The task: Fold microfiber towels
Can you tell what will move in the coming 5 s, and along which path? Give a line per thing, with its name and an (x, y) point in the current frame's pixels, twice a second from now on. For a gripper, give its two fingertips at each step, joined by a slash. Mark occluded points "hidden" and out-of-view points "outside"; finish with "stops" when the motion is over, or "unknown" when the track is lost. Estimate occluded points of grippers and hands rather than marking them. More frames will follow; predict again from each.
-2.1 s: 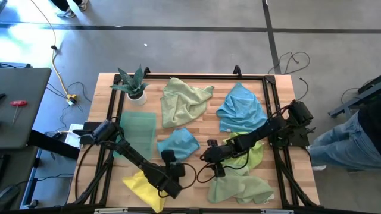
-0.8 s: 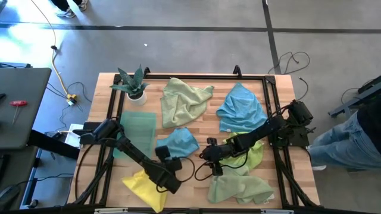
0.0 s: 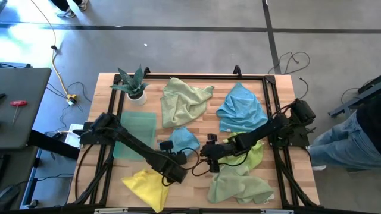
small blue microfiber towel: (181, 143) (185, 151) (188, 147) (192, 142) (193, 138) (188, 139) (188, 141) (188, 140) (190, 142) (197, 150) (202, 155)
robot's left gripper: (174, 159)/(174, 160) (175, 149)/(175, 149) (177, 146)/(177, 146) (186, 141)/(186, 141) (184, 131)/(184, 131) (181, 133)/(181, 133) (181, 133)/(181, 133) (181, 132)/(181, 132) (179, 137)/(179, 137) (181, 151)/(181, 151) (188, 159)/(188, 159)
robot's right gripper: (200, 160)/(200, 152) (199, 151)/(199, 142) (196, 148)/(197, 140) (196, 151)/(196, 143) (204, 158)/(204, 150) (200, 148)/(200, 139) (195, 145)/(195, 136) (190, 145)/(192, 136) (193, 145)/(193, 145) (204, 151)/(204, 151) (207, 153)/(207, 153)

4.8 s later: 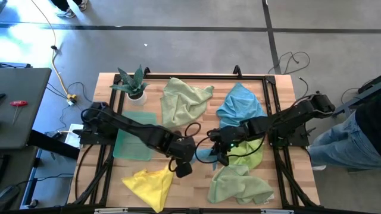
small blue microfiber towel: (202, 156) (202, 153) (202, 152) (203, 149) (203, 147) (206, 146) (206, 144) (203, 138) (200, 131) (197, 122) (194, 117)
translucent green tray: (135, 136) (135, 136) (135, 136) (135, 136) (135, 136) (135, 136) (143, 137) (149, 138) stops
robot's left gripper: (188, 159)/(188, 159) (188, 158)/(189, 160) (189, 156)/(189, 158) (186, 155)/(187, 159) (158, 130)/(160, 133) (145, 134)/(146, 134) (161, 140)/(161, 140) (174, 139)/(174, 139) (185, 139)/(185, 143) (191, 121)/(194, 130) (191, 112)/(195, 121)
robot's right gripper: (208, 154)/(208, 154) (206, 150)/(206, 150) (206, 150)/(206, 150) (207, 148)/(207, 148) (208, 143)/(208, 143) (212, 140)/(212, 140) (209, 139)/(209, 139) (206, 134)/(206, 134) (204, 126)/(204, 126) (203, 118)/(203, 118) (196, 116)/(196, 116)

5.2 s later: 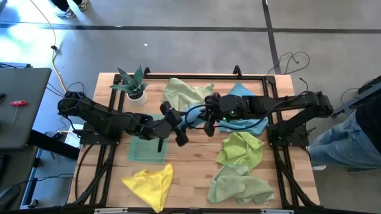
small blue microfiber towel: (193, 117) (192, 121) (195, 135) (176, 140) (167, 117) (160, 121) (156, 126) (166, 124) (161, 134) (168, 132) (159, 136)
robot's left gripper: (188, 114)/(193, 122) (189, 117)/(192, 121) (186, 138)/(186, 138) (171, 143)/(171, 143) (165, 115)/(165, 115) (169, 114)/(169, 114) (153, 129)/(153, 129) (159, 126)/(159, 126) (161, 140)/(161, 140) (162, 136)/(162, 136) (145, 145)/(145, 145)
robot's right gripper: (194, 114)/(194, 114) (196, 118)/(196, 118) (200, 125)/(201, 120) (218, 123)/(218, 114) stops

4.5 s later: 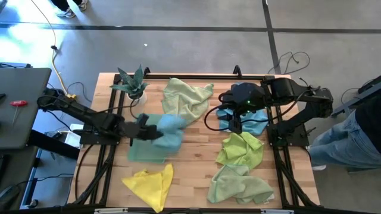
small blue microfiber towel: (168, 132) (159, 136) (149, 139) (140, 143) stops
translucent green tray: (149, 138) (144, 139) (140, 139) (136, 140) stops
robot's left gripper: (162, 136)/(162, 136) (145, 145)/(145, 145) (135, 145)/(135, 145) (132, 146)/(135, 147) (132, 143)/(137, 144) (135, 145)/(138, 146) (139, 147)/(140, 147) (140, 130)/(140, 130) (152, 125)/(152, 125) (182, 134)/(182, 134) (184, 151)/(184, 151)
robot's right gripper: (218, 118)/(219, 110) (219, 120)/(219, 112) (219, 120)/(219, 112) (218, 120)/(219, 112) (220, 121)/(221, 112) (223, 120)/(224, 112) (226, 121)/(226, 112) (226, 117)/(226, 108) (226, 110)/(227, 102) (227, 110)/(228, 102) (213, 127)/(215, 121)

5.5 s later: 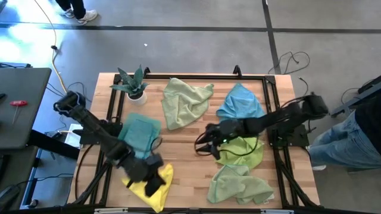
yellow microfiber towel: (151, 186) (151, 186) (151, 186) (151, 186) (154, 185) (163, 179) (194, 154) (198, 151) (203, 151) (209, 149) (214, 152)
robot's left gripper: (166, 184)/(166, 184) (161, 193)/(162, 197) (152, 200)/(153, 205) (153, 197)/(154, 201) (153, 197)/(154, 202) (158, 193)/(159, 197) (181, 160)/(183, 165) (206, 140)/(206, 146) (210, 128)/(210, 135) (212, 121)/(211, 127) (226, 127)/(224, 132)
robot's right gripper: (197, 151)/(196, 144) (180, 161)/(180, 155) (171, 169)/(170, 163) (169, 170)/(168, 164) (169, 171)/(169, 170) (181, 165)/(181, 165) (201, 147)/(201, 147) (218, 148)/(218, 148) (212, 133)/(212, 133) (228, 136)/(228, 136) (227, 135)/(227, 135)

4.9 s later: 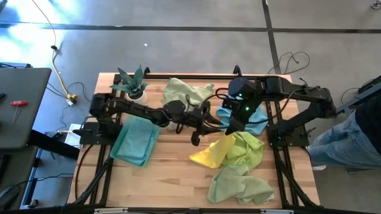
yellow microfiber towel: (214, 152) (215, 152) (214, 152) (213, 152) (213, 152) (213, 152) (216, 157) (215, 156) (211, 150) (196, 134) (188, 121)
robot's left gripper: (223, 126)/(222, 132) (226, 128)/(224, 134) (224, 133)/(220, 138) (225, 133)/(221, 138) (223, 140)/(219, 145) (220, 145)/(217, 149) (209, 150)/(208, 151) (203, 146)/(202, 147) (195, 141)/(195, 141) (183, 122)/(183, 122) (176, 105)/(176, 105)
robot's right gripper: (226, 135)/(226, 135) (227, 136)/(227, 136) (225, 137)/(225, 137) (223, 138)/(223, 138) (222, 136)/(222, 136) (229, 130)/(229, 130) (230, 135)/(230, 135) (230, 135)/(230, 135) (228, 128)/(228, 128) (218, 122)/(218, 122) (211, 111)/(211, 111)

